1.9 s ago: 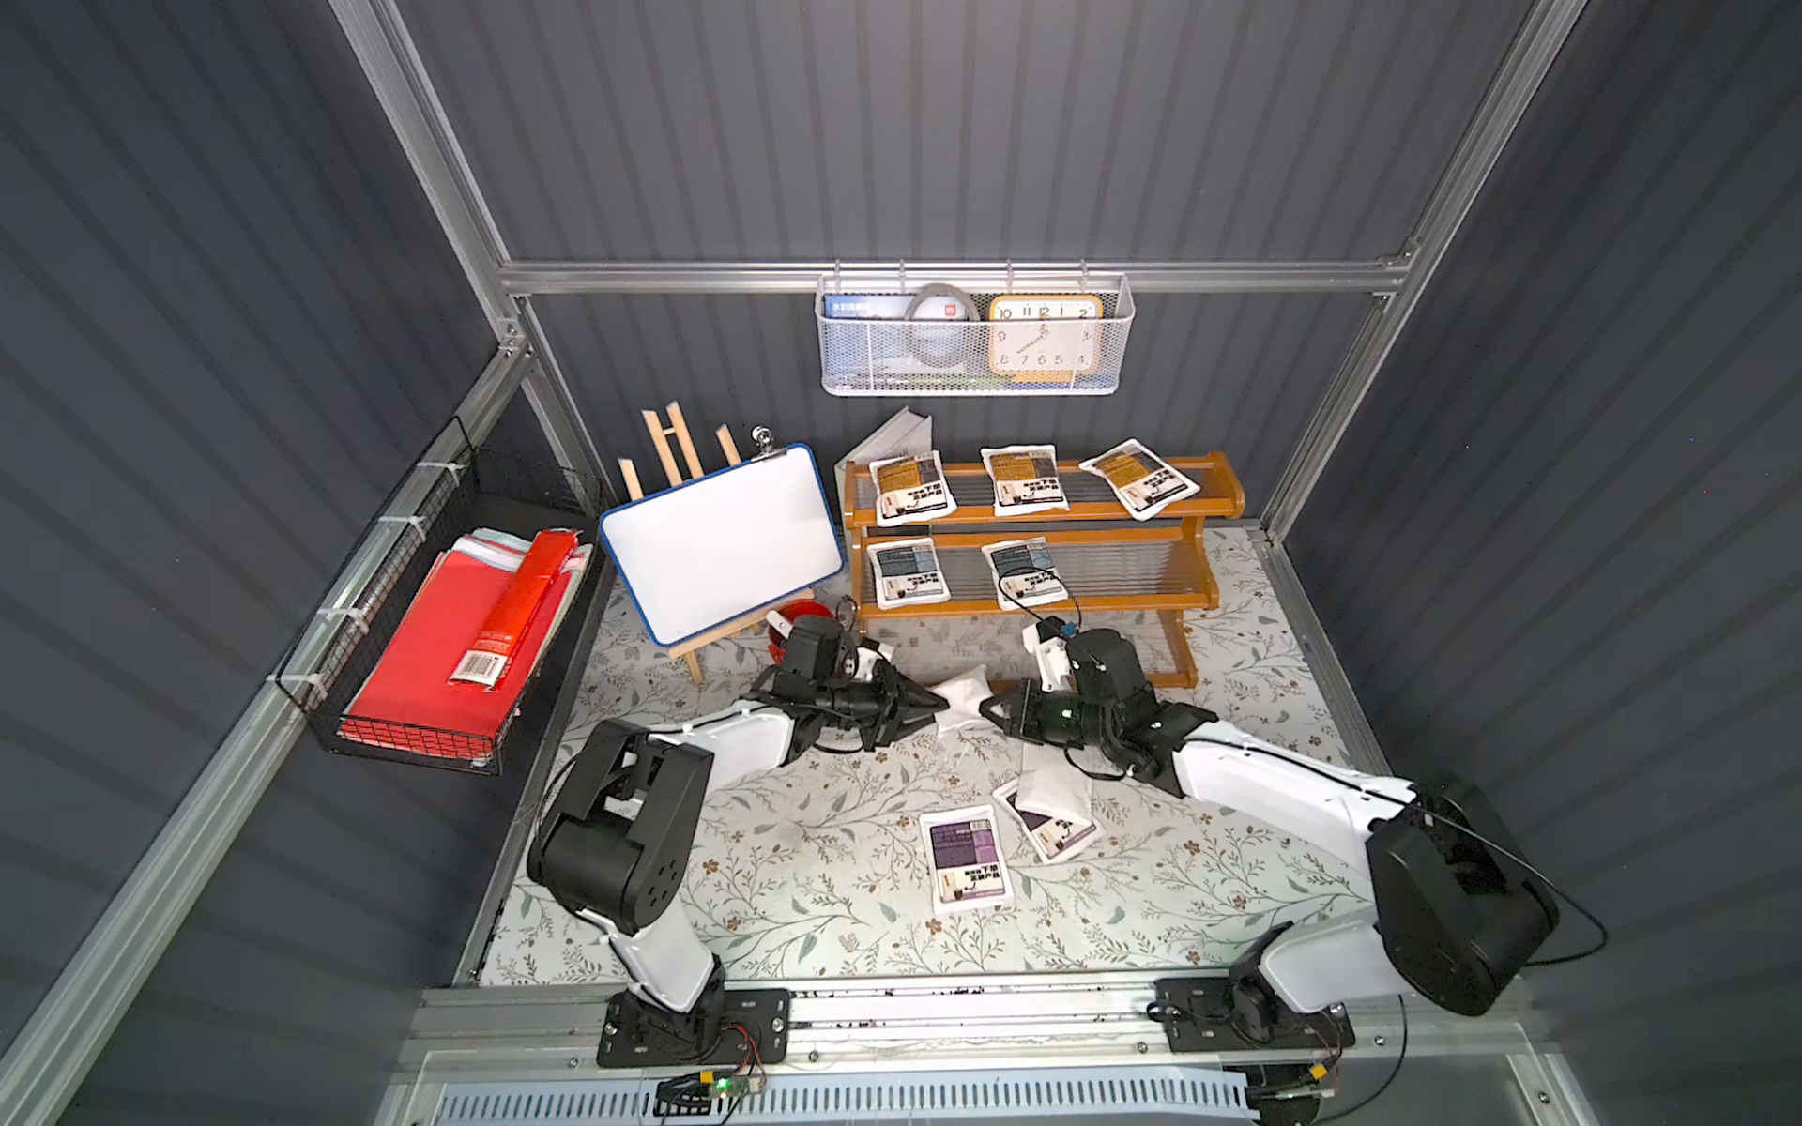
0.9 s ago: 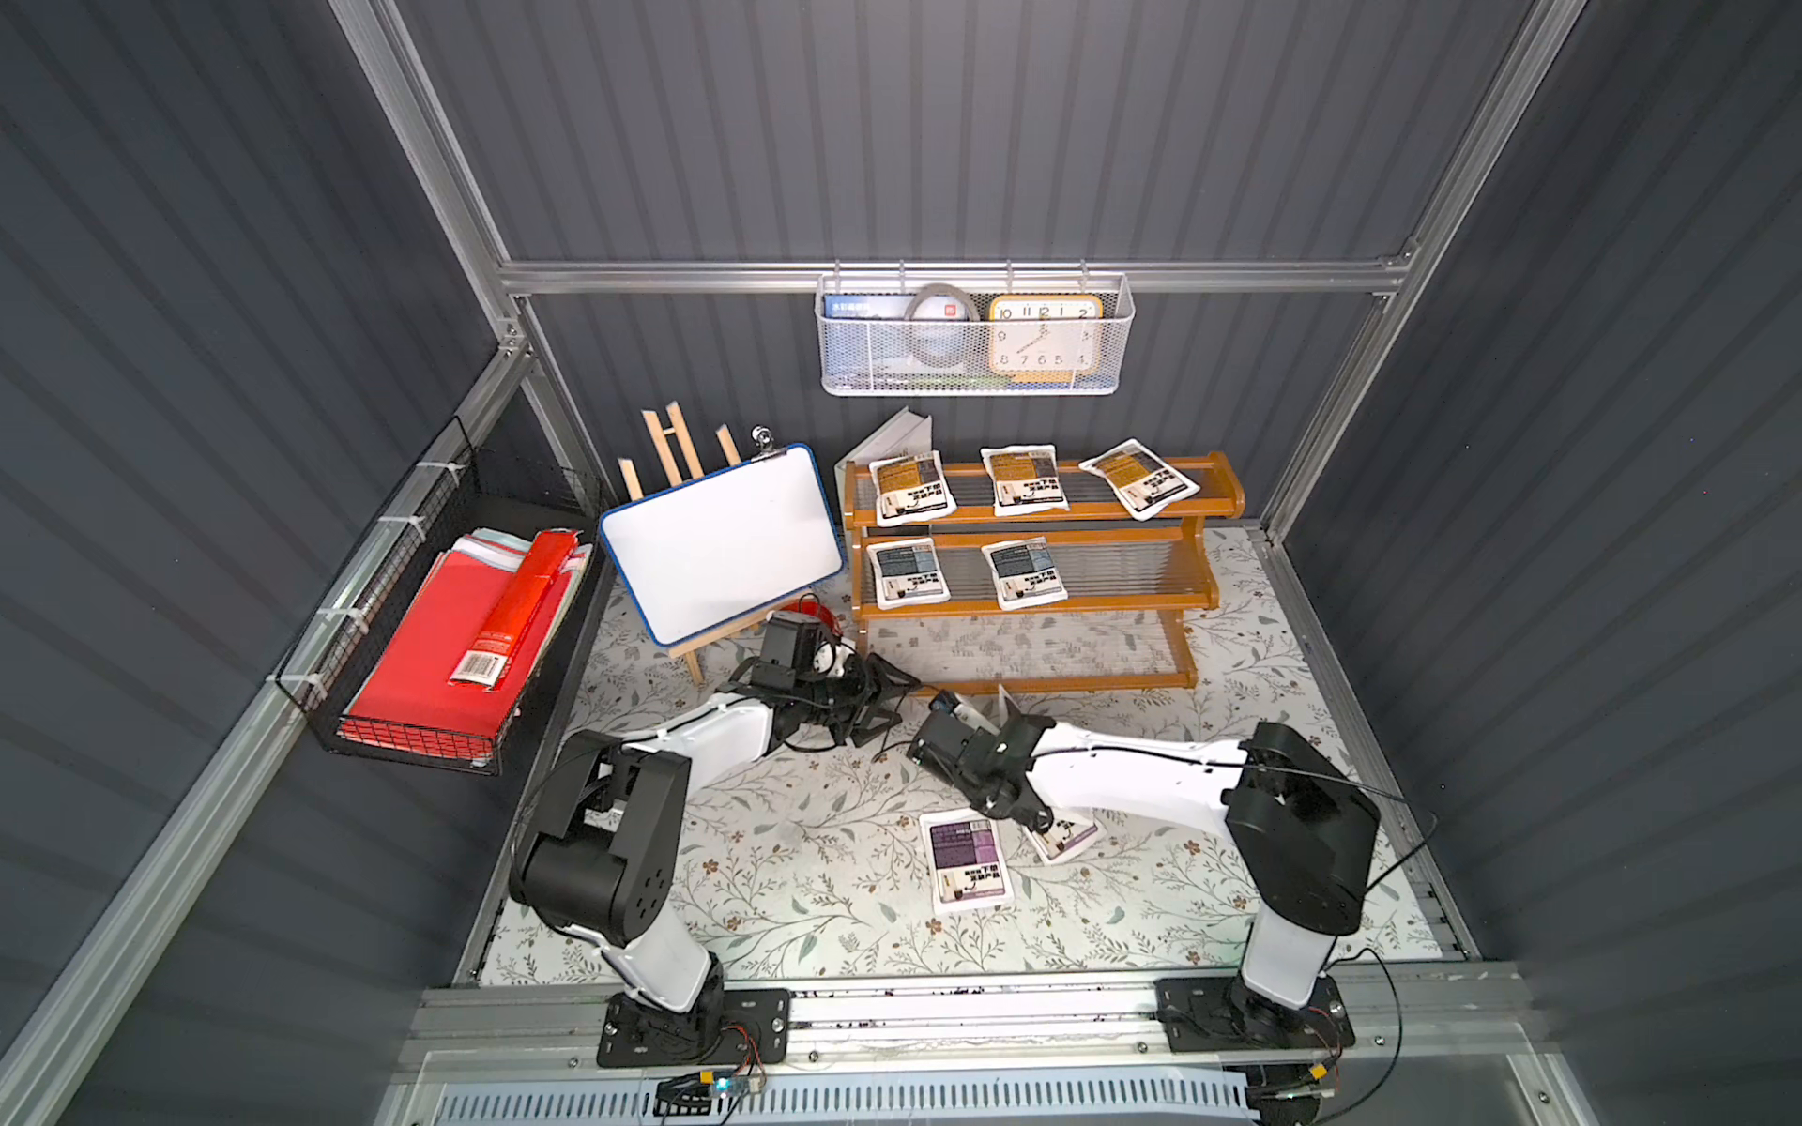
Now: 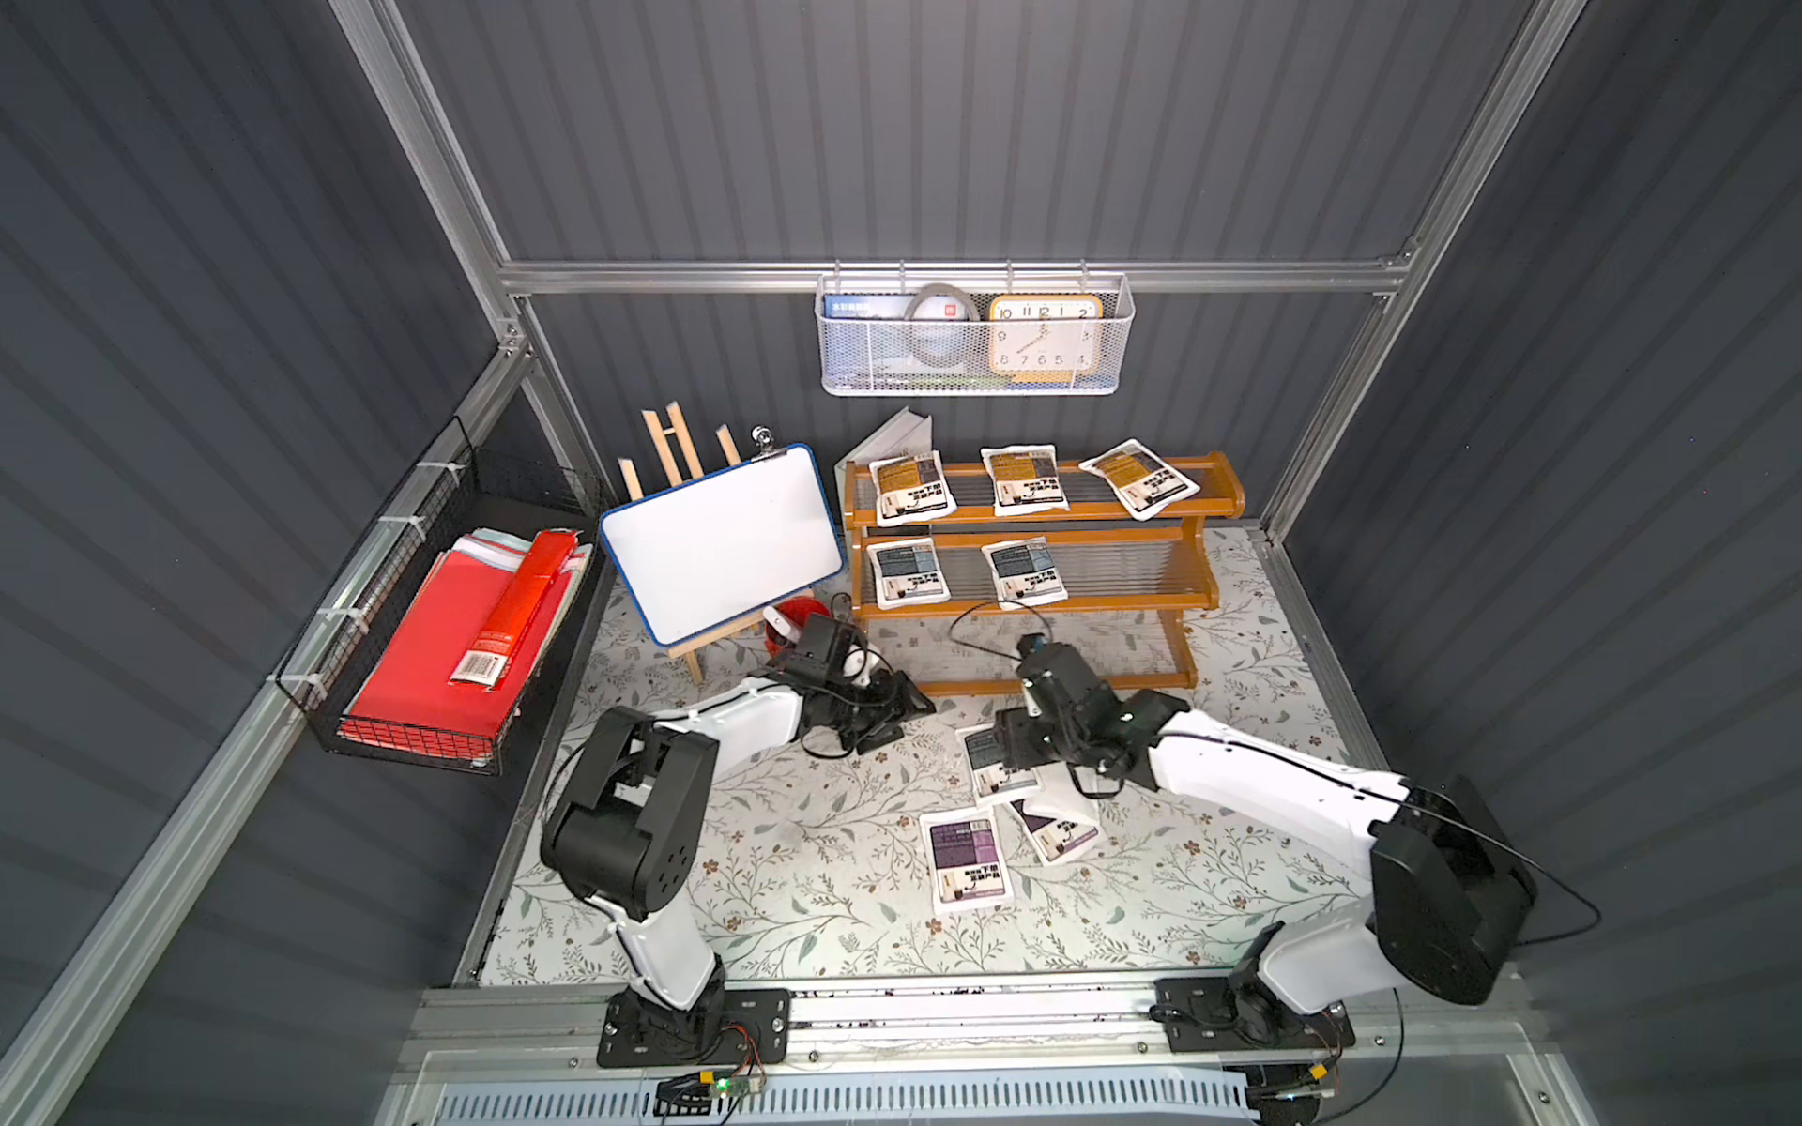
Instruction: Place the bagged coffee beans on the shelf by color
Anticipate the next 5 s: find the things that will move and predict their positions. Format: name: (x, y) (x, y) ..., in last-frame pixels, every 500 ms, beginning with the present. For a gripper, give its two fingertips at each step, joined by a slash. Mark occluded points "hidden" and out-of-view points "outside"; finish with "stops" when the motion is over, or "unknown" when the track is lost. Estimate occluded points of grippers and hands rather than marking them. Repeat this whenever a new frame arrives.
robot's left gripper: (904, 733)/(934, 710) (947, 742)/(980, 733) (978, 725)/(1013, 728) (984, 738)/(1018, 745) (994, 737)/(1028, 745) (997, 737)/(1029, 745) (997, 736)/(1026, 741) (953, 733)/(987, 732) (956, 759)/(983, 753) (964, 759)/(986, 752) (980, 742)/(983, 741)
robot's right gripper: (990, 737)/(1032, 729) (1021, 749)/(1055, 761) (1027, 759)/(1059, 773) (1031, 771)/(1063, 785) (1021, 772)/(1047, 785) (1021, 788)/(1044, 799) (1012, 788)/(1024, 794) (1031, 791)/(1032, 792) (1028, 772)/(1029, 772) (1015, 763)/(1016, 763) (1009, 772)/(1010, 772)

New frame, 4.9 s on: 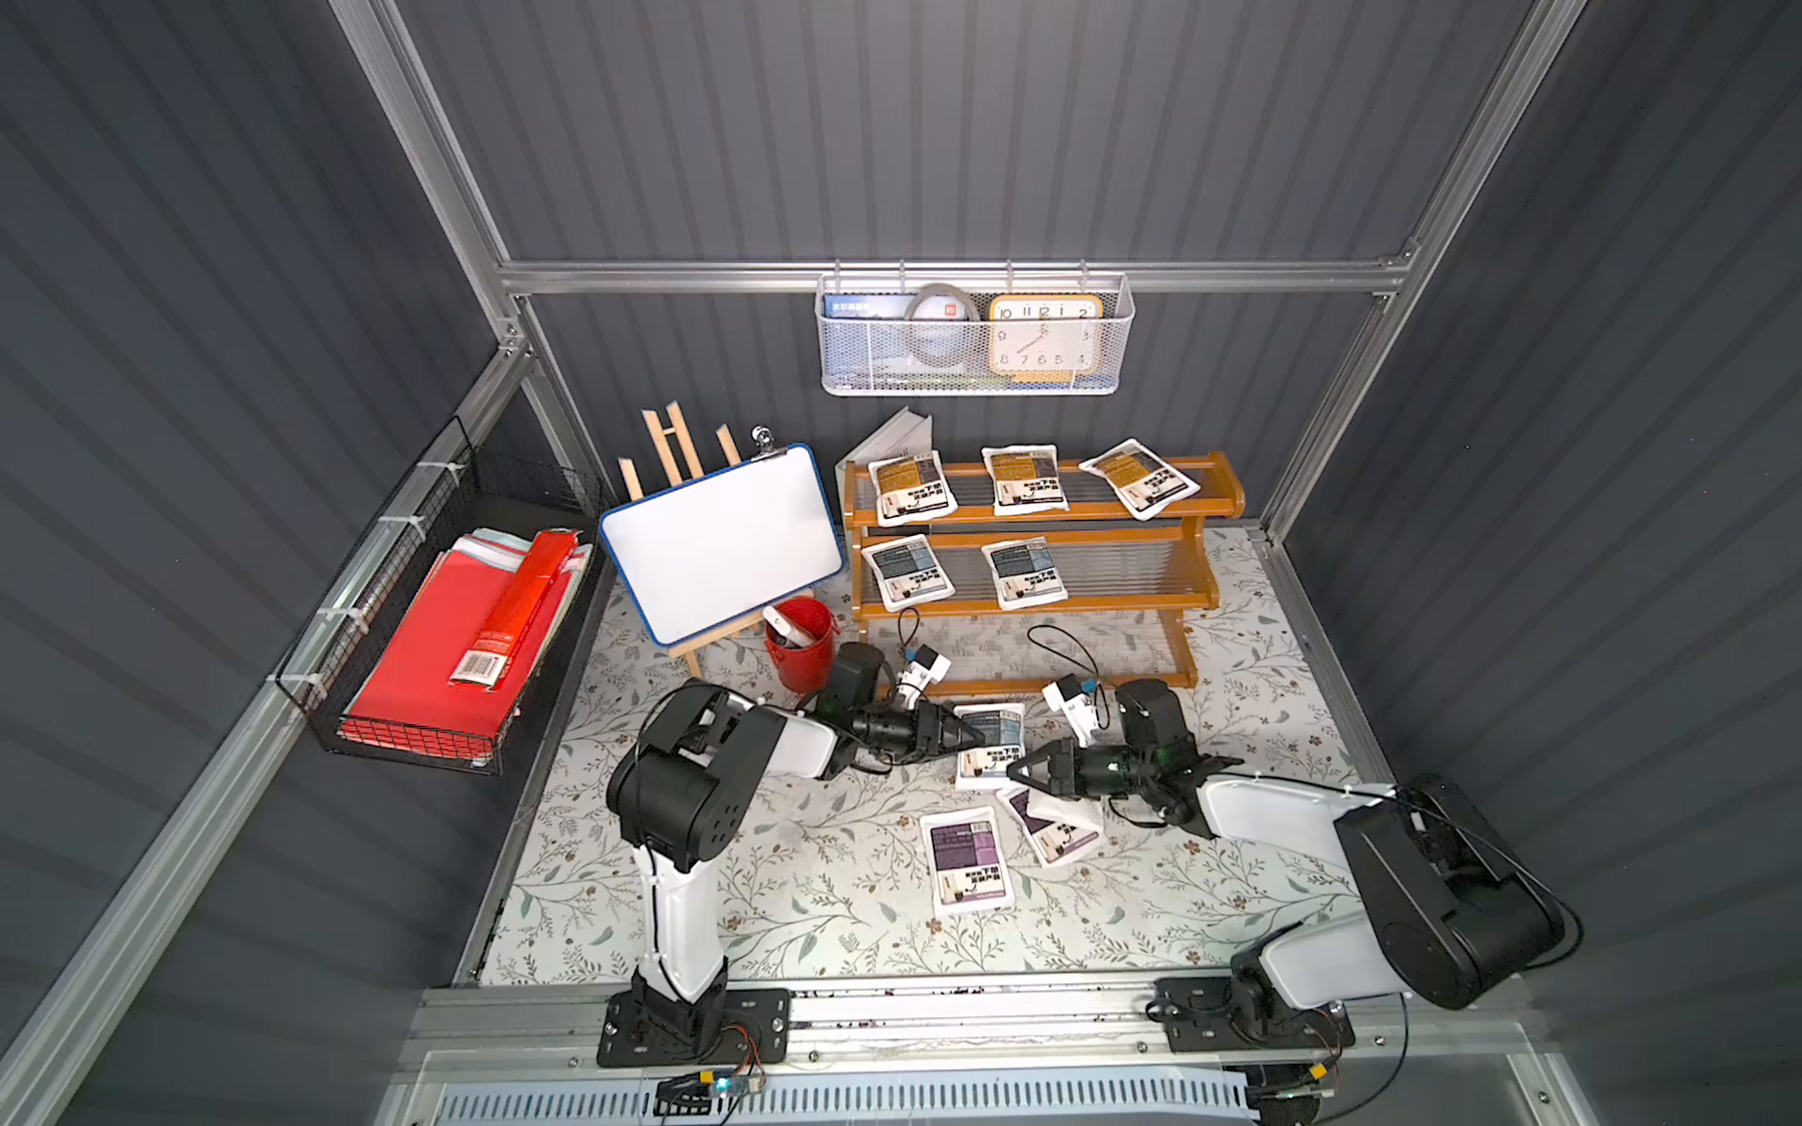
grey-label coffee bag: (988, 743) (993, 707) (997, 679) (1000, 681) (1009, 681) (1060, 638) (1111, 594) (1118, 569) stops
robot's left gripper: (977, 745)/(984, 741) (979, 721)/(980, 721) (984, 675)/(985, 674) (987, 677)/(987, 676) (982, 681)/(994, 670) (943, 682)/(963, 672) (926, 676)/(951, 669) (921, 671)/(947, 665) (916, 678)/(946, 672) (917, 690)/(948, 686) (983, 721)/(1014, 729)
robot's right gripper: (1009, 773)/(1010, 773) (1005, 749)/(1017, 755) (1011, 717)/(1021, 728) (1009, 695)/(1015, 705) (1015, 701)/(1016, 702) (1074, 702)/(1075, 702) (1127, 613)/(1127, 614) (1126, 578)/(1127, 580) (1137, 570)/(1154, 599) (1054, 705)/(1087, 722) (1071, 769)/(1108, 788)

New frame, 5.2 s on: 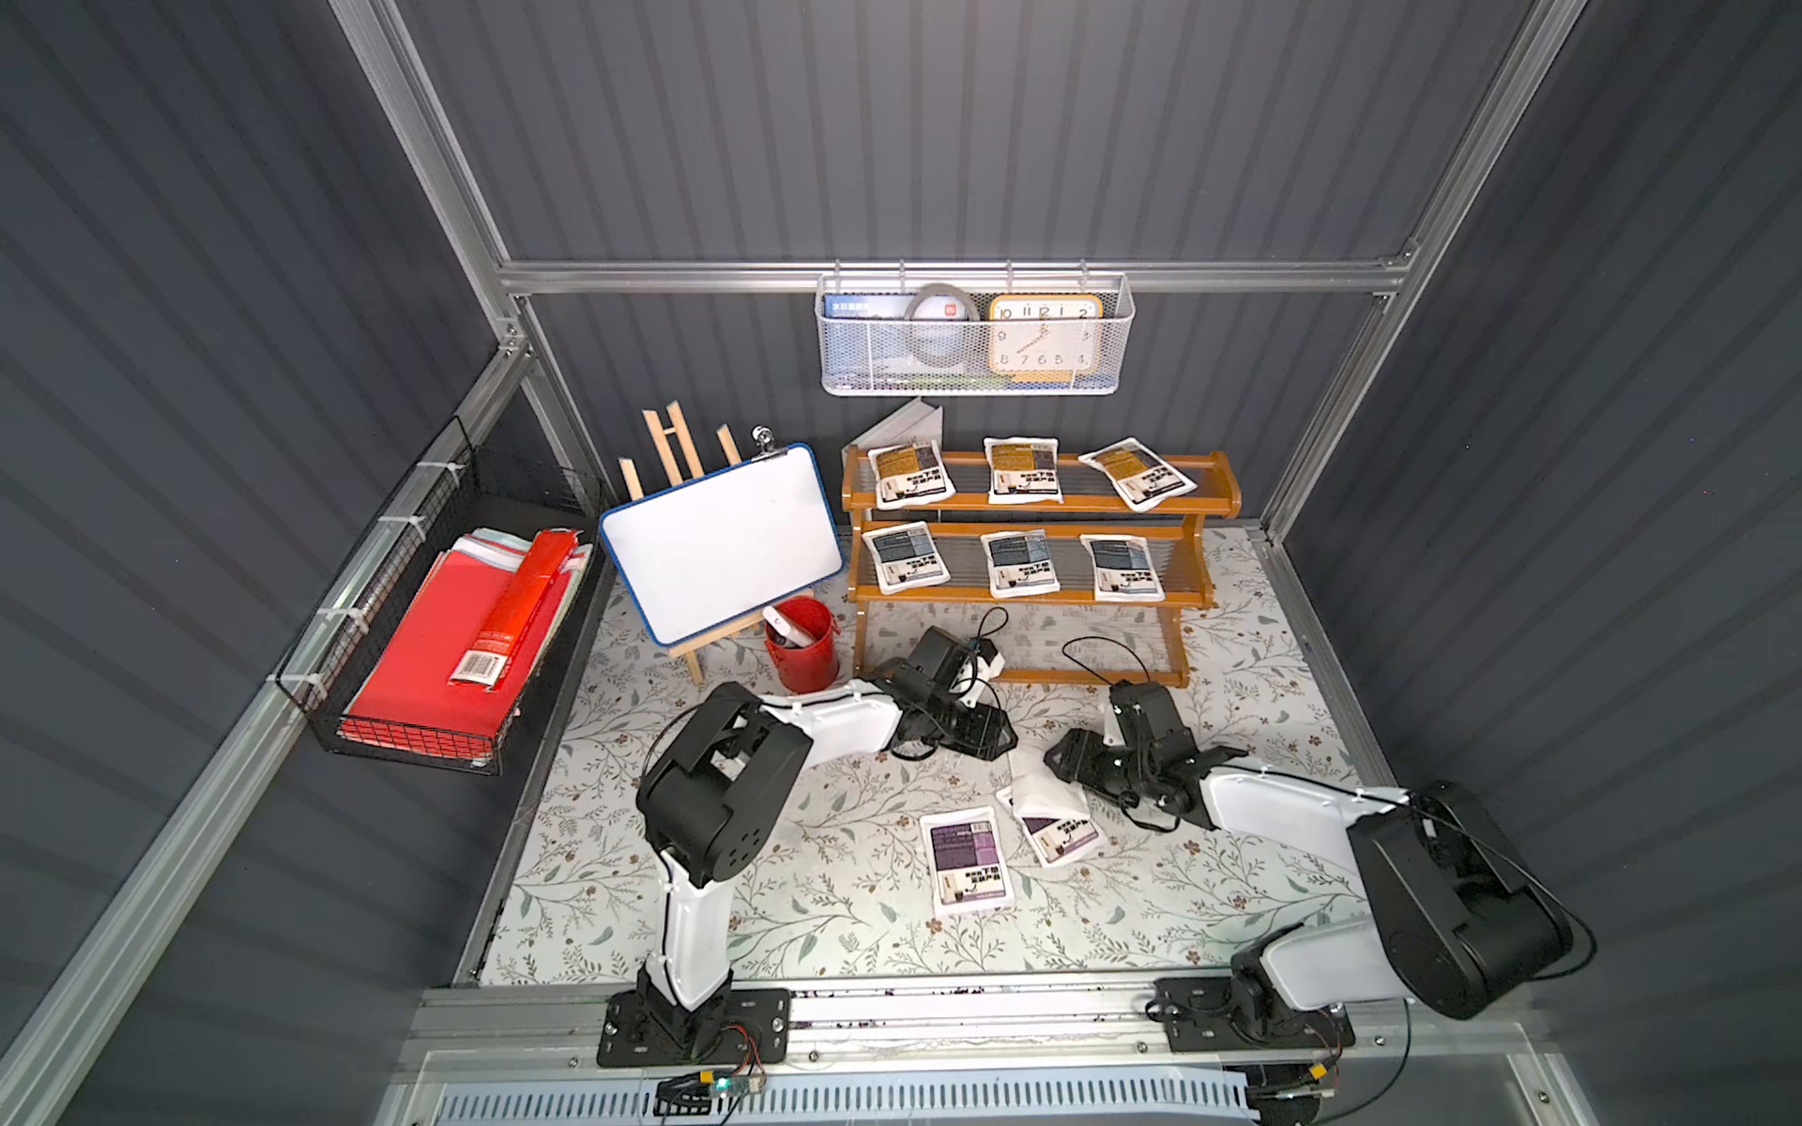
purple-label coffee bag: (1048, 783) (1033, 780) (1030, 776) (1018, 771) (1003, 775) (994, 772) (989, 758) (983, 736) (975, 708) (979, 754) (991, 769)
robot's left gripper: (987, 735)/(1017, 744) (998, 768)/(1024, 775) (981, 754)/(1007, 758) (969, 759)/(993, 757) (976, 756)/(983, 755) (974, 753)/(975, 753) (965, 740)/(966, 740) (926, 713)/(943, 707) (901, 697)/(924, 686) (882, 716)/(911, 701) (921, 722)/(953, 714)
robot's right gripper: (1046, 759)/(1080, 776) (1013, 753)/(1037, 764) (1019, 761)/(1026, 764) (996, 755)/(999, 757) (986, 754)/(990, 757) (975, 749)/(994, 758) (983, 735)/(987, 737) (999, 709)/(1004, 710) (1002, 731)/(1008, 728) (962, 776)/(995, 757) (982, 751)/(1014, 748)

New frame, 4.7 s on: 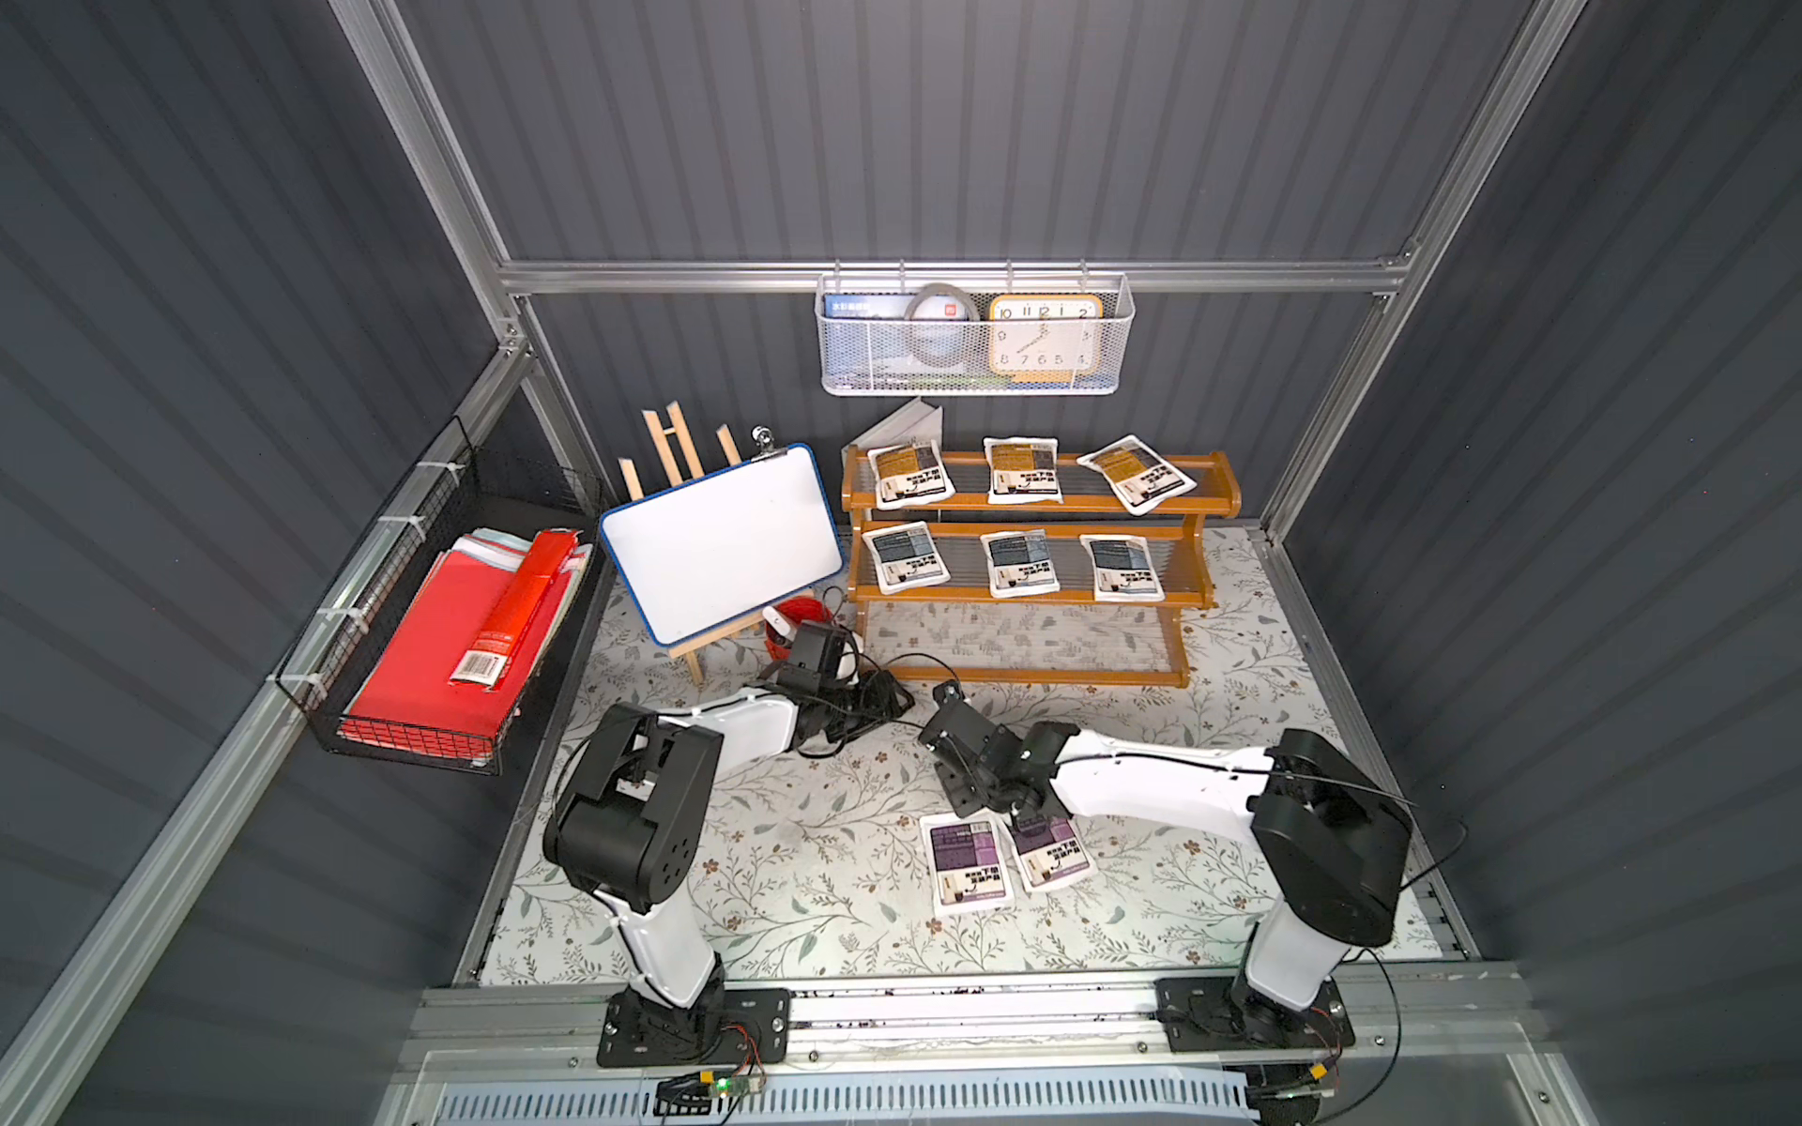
purple-label coffee bag: (1048, 847) (1048, 847) (1048, 847) (1048, 844) (1062, 819) stops
robot's left gripper: (884, 717)/(913, 702) (935, 722)/(968, 716) (946, 731)/(978, 726) (959, 738)/(990, 735) (965, 762)/(985, 761) (948, 755)/(972, 755) (951, 693)/(981, 692) (968, 709)/(998, 711) (978, 711)/(1007, 714) (993, 740)/(1019, 746) (984, 749)/(1009, 754)
robot's right gripper: (950, 776)/(984, 758) (1002, 752)/(1029, 753) (1047, 794)/(1065, 797) (1046, 796)/(1062, 798) (1026, 724)/(1042, 727) (1021, 716)/(1036, 719) (1039, 768)/(1055, 771) (1040, 770)/(1056, 773) (1035, 768)/(1050, 770) (1034, 718)/(1049, 720) (1040, 749)/(1063, 752)

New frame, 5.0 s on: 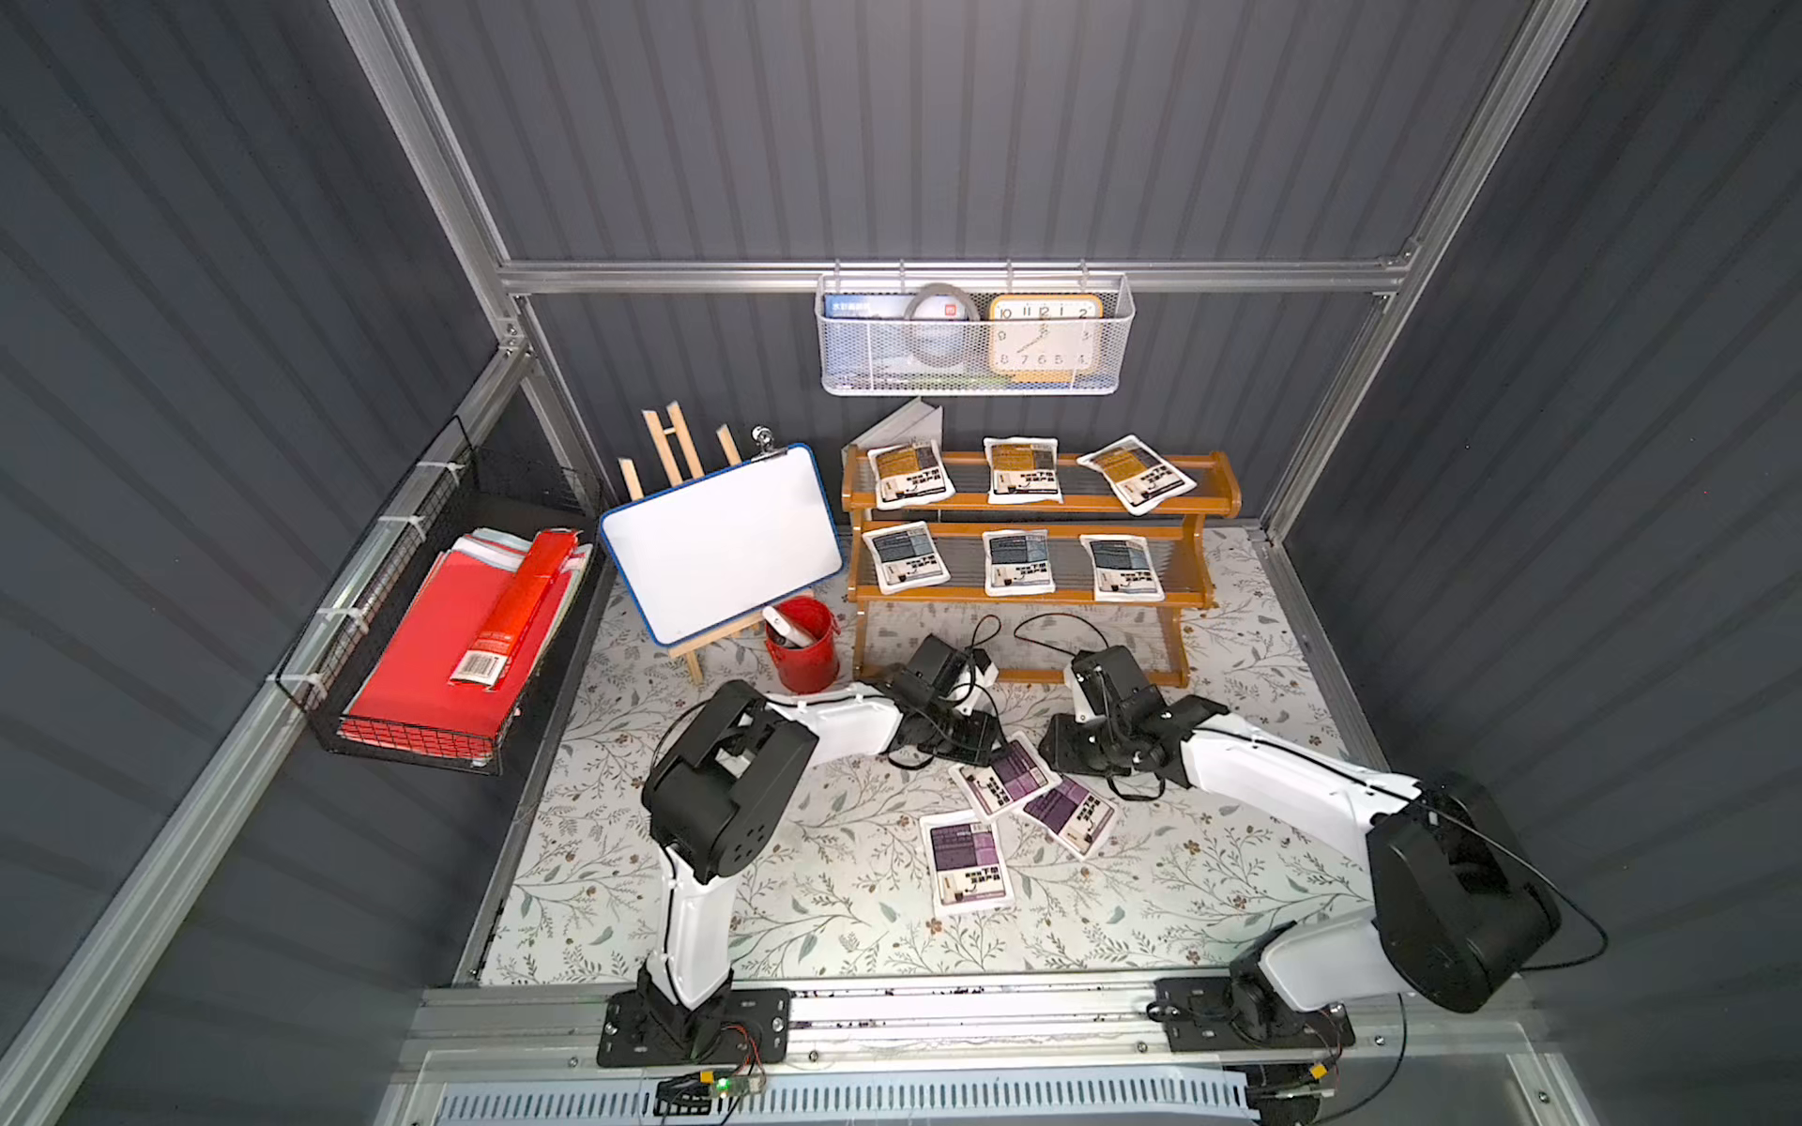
purple-label coffee bag: (1005, 777) (1008, 779) (1014, 771) (998, 752) (985, 737) (973, 729) (960, 710) (953, 675) (949, 668) (949, 676) (943, 654)
robot's left gripper: (984, 749)/(1009, 754) (986, 754)/(997, 756) (987, 756)/(995, 757) (925, 739)/(956, 736) (922, 757)/(946, 749) (931, 751)/(948, 745) (944, 738)/(944, 738) (941, 694)/(942, 693) (939, 683)/(939, 682) (940, 693)/(941, 691) (891, 674)/(903, 667)
robot's right gripper: (1040, 749)/(1063, 752) (1021, 808)/(1045, 815) (1024, 782)/(1040, 789) (1020, 763)/(1021, 764) (1000, 742)/(1001, 742) (990, 734)/(991, 734) (972, 733)/(973, 733) (960, 714)/(977, 723) (962, 695)/(969, 702) (966, 698)/(967, 699) (963, 677)/(963, 679)

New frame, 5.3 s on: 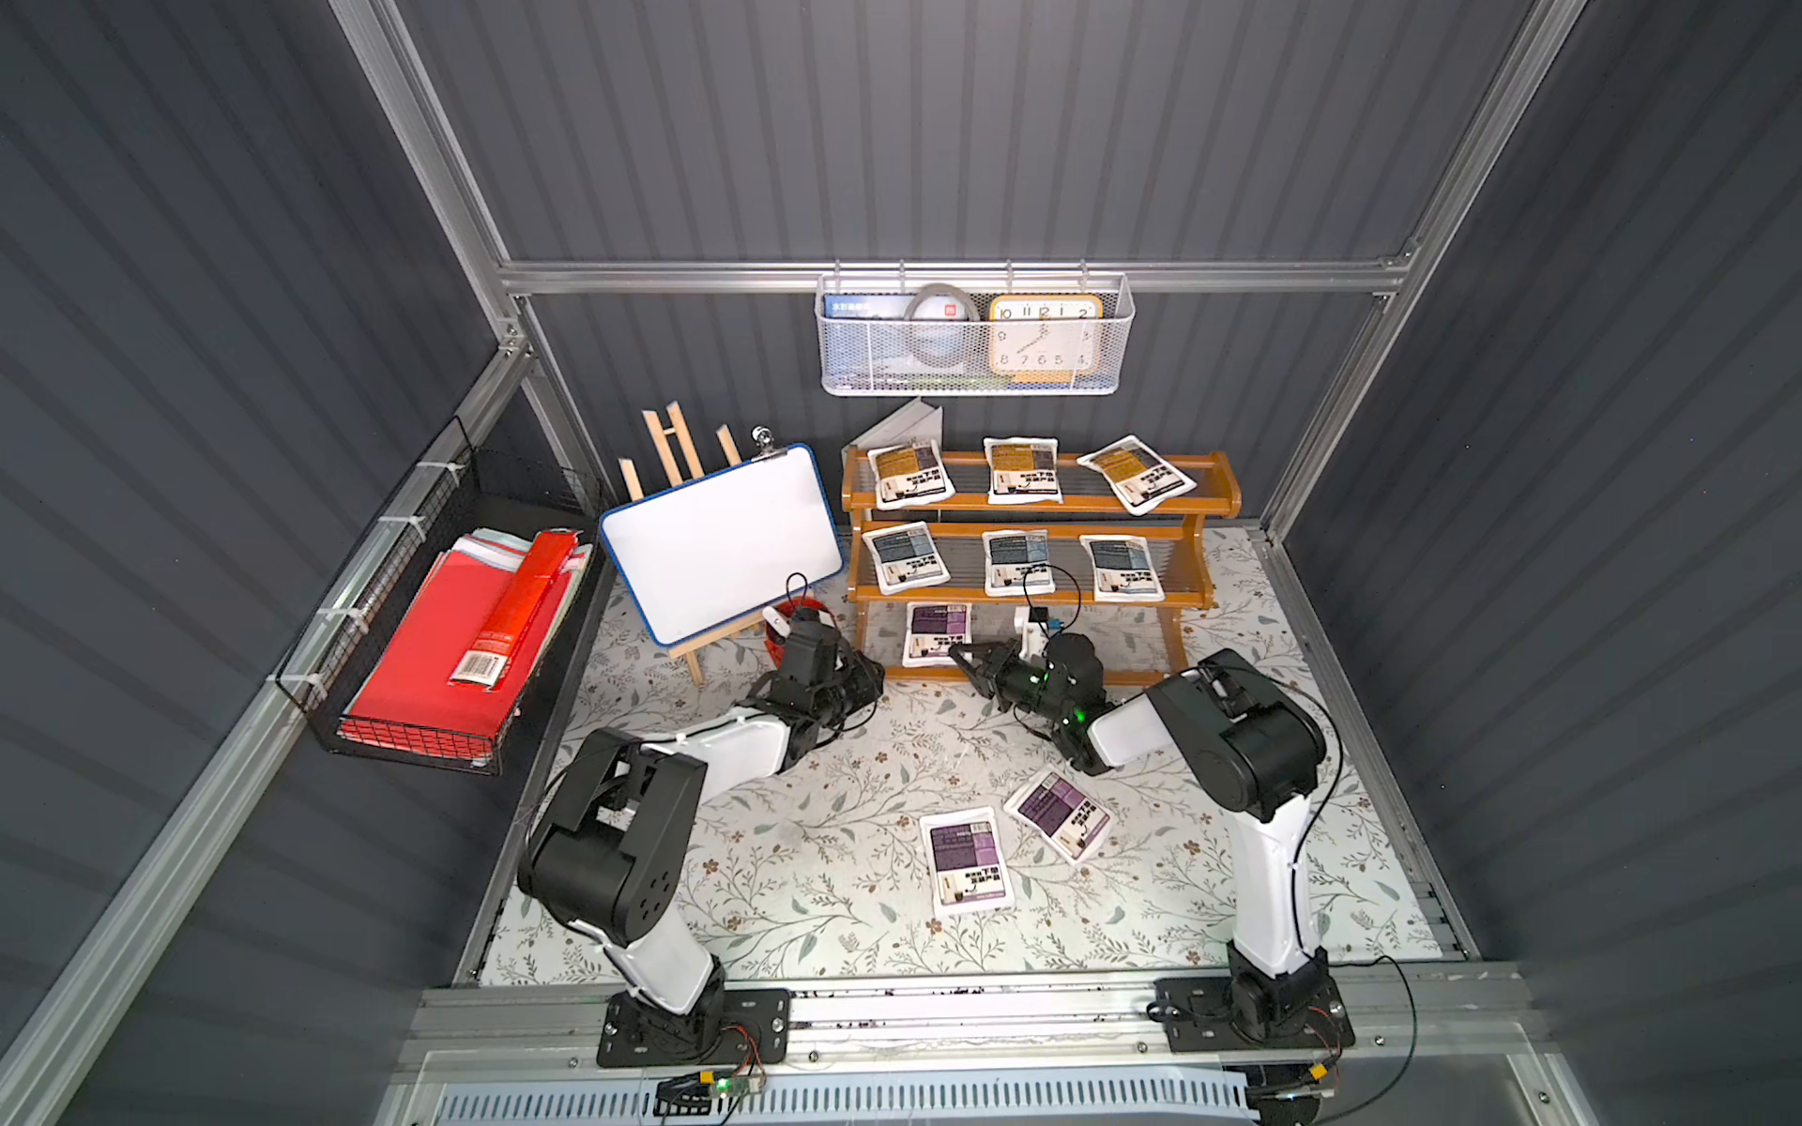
purple-label coffee bag: (966, 859) (966, 859) (966, 859) (966, 859) (959, 834) (950, 798) (942, 770) (937, 765) (935, 752) (946, 718) (960, 706)
robot's left gripper: (870, 678)/(883, 669) (867, 683)/(880, 675) (867, 684)/(882, 676) (878, 692)/(898, 685) (915, 762)/(939, 761) (907, 759)/(937, 757) (900, 760)/(925, 753) (922, 766)/(924, 765) (916, 751)/(918, 751) (937, 703)/(939, 703) (947, 704)/(949, 703)
robot's right gripper: (949, 651)/(950, 653) (937, 638)/(938, 640) (928, 641)/(938, 664) (964, 695)/(987, 711) (965, 848)/(987, 838) (961, 839)/(981, 832) (955, 781)/(973, 779) (954, 776)/(972, 774) (989, 769)/(1014, 768) (1004, 749)/(1026, 755) (986, 739)/(1003, 747)

